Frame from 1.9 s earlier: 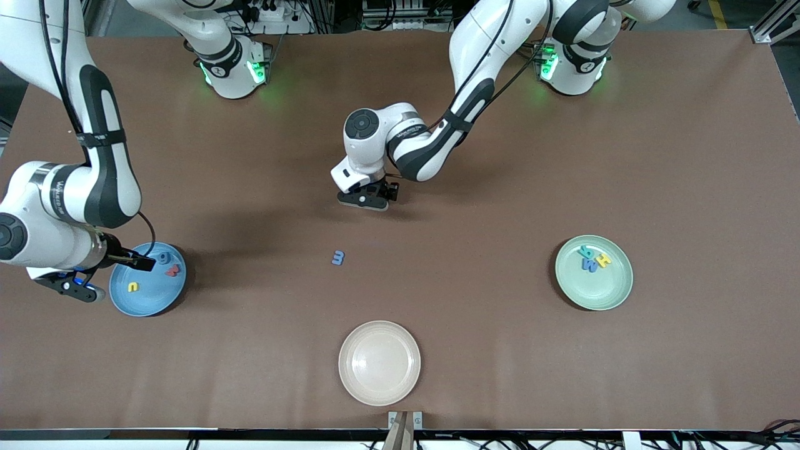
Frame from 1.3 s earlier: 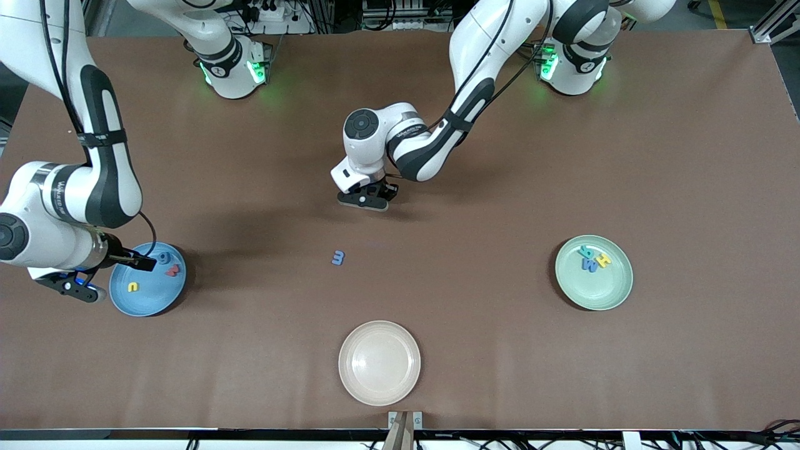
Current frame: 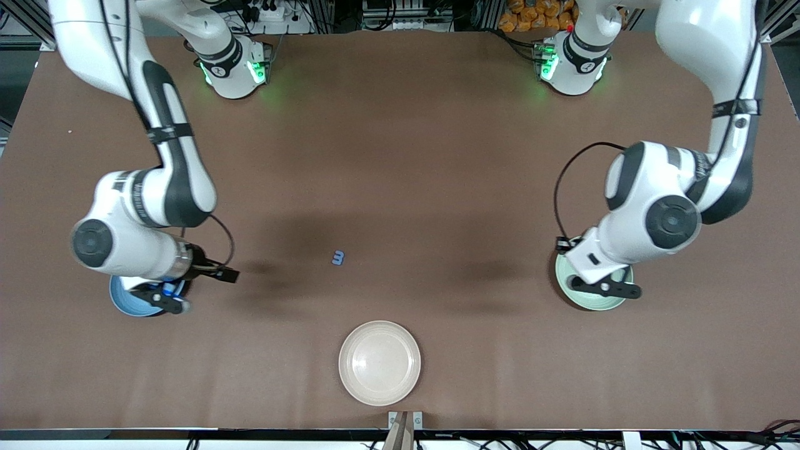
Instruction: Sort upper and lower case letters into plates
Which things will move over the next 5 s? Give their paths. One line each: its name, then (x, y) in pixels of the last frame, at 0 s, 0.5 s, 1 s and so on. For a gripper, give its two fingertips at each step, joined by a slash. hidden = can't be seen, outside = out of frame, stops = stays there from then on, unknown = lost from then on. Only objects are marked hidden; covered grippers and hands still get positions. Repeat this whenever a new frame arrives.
robot's left gripper: (564, 254)/(580, 256) (575, 258)/(589, 260) (592, 259)/(615, 262) (602, 255)/(643, 262) (617, 219)/(665, 225) (638, 205)/(690, 208) (660, 194)/(712, 195) (673, 179)/(726, 178) stops
robot's right gripper: (204, 262)/(235, 274) (246, 261)/(277, 274) (299, 263)/(330, 273) (318, 258)/(349, 267) (321, 255)/(351, 264) (323, 254)/(353, 263) (337, 261)/(349, 264) (330, 264)/(339, 267) (254, 268)/(264, 271) (166, 265)/(176, 265) (130, 264)/(140, 263)

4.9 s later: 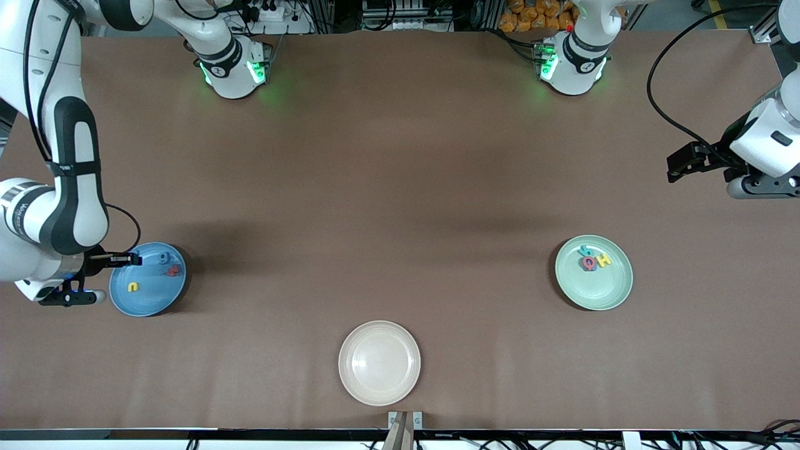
robot's left gripper: (671, 179)/(723, 178) (679, 181)/(731, 179) (681, 182)/(733, 180) (683, 183)/(734, 180) (689, 184)/(741, 181) (696, 183)/(750, 180) (698, 180)/(754, 177) (682, 174)/(735, 172) (677, 162)/(730, 158) (676, 156)/(728, 153) (687, 157)/(742, 152)
robot's right gripper: (131, 261)/(140, 261) (107, 267)/(134, 264) (103, 271)/(137, 266) (118, 264)/(151, 264) (154, 255)/(188, 252) (172, 226)/(206, 221) (155, 216)/(192, 214) (98, 194)/(141, 196) (67, 173)/(113, 178) (63, 162)/(113, 162) (70, 160)/(120, 160)

